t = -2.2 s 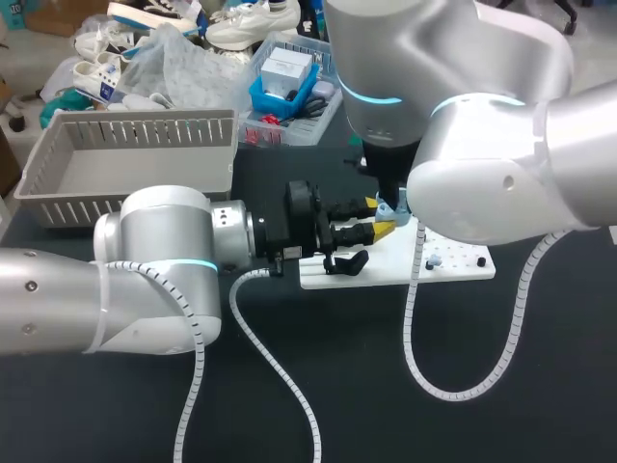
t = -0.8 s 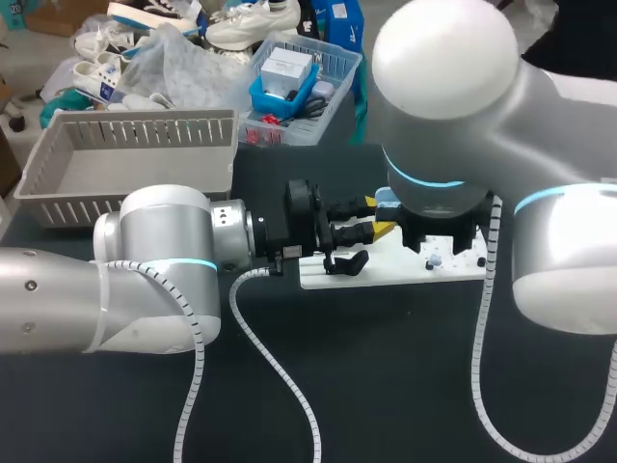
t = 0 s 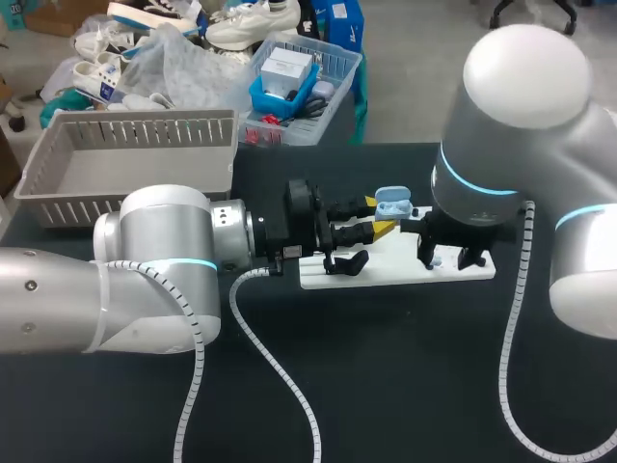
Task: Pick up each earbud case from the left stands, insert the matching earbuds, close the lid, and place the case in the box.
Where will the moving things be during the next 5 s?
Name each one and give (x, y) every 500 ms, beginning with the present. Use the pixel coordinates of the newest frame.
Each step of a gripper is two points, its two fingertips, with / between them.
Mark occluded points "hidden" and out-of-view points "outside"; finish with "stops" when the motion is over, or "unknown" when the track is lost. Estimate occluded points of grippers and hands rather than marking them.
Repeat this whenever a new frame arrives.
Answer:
robot's right gripper: (432, 262)/(460, 265) (431, 261)/(457, 265) (430, 265)/(454, 269) (430, 264)/(453, 270) (431, 262)/(453, 267) (428, 264)/(449, 269) (429, 263)/(445, 267) (432, 265)/(440, 267) (431, 263)/(439, 265) (442, 269)/(450, 270) (447, 274)/(457, 274)

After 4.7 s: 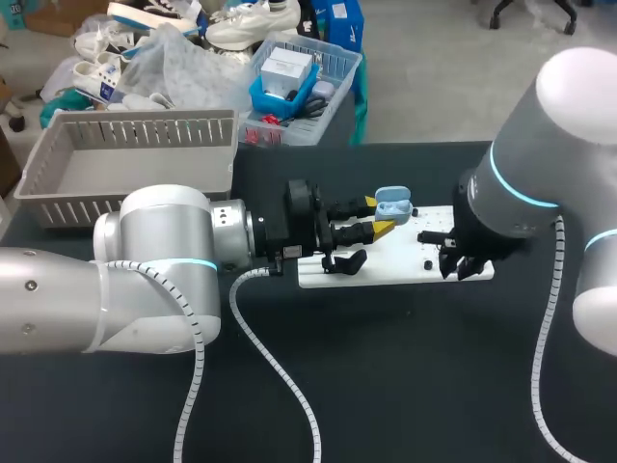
robot's right gripper: (450, 274)/(459, 275) (455, 272)/(464, 271) (448, 248)/(457, 246) (412, 214)/(420, 210) (396, 209)/(404, 205) (392, 205)/(400, 201) stops

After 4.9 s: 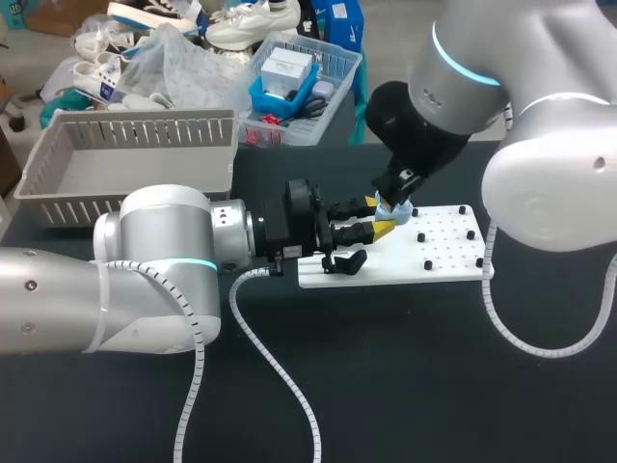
robot's right gripper: (391, 205)/(397, 200) (389, 206)/(396, 201) (387, 209)/(394, 204) (387, 209)/(394, 203) (387, 207)/(394, 202) (387, 207)/(397, 200) (387, 192)/(399, 184) (394, 170)/(407, 163) (390, 165)/(412, 159) (393, 169)/(413, 164) (391, 179)/(413, 174)

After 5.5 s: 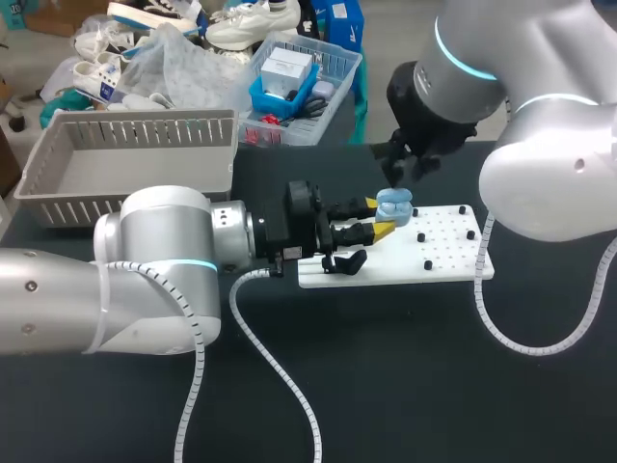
light blue earbud case: (394, 208) (394, 210) (394, 210) (394, 210) (394, 210) (357, 200) (320, 190) (283, 180) (245, 157) (198, 144) (180, 146)
robot's left gripper: (390, 209)/(394, 223) (389, 208)/(394, 222) (389, 208)/(394, 222) (389, 208)/(394, 222) (389, 208)/(394, 222) (389, 208)/(393, 222) (341, 195)/(345, 208) (279, 181)/(285, 193) (238, 156)/(245, 168) (192, 145)/(200, 155) (174, 148)/(183, 157)
robot's right gripper: (395, 183)/(415, 178) (400, 186)/(422, 181) (408, 191)/(431, 182) (432, 207)/(457, 199) (452, 220)/(475, 210) (461, 227)/(482, 218) (469, 234)/(490, 227) (469, 239)/(491, 232) (466, 243)/(489, 238) (465, 243)/(490, 239) (470, 246)/(495, 244)

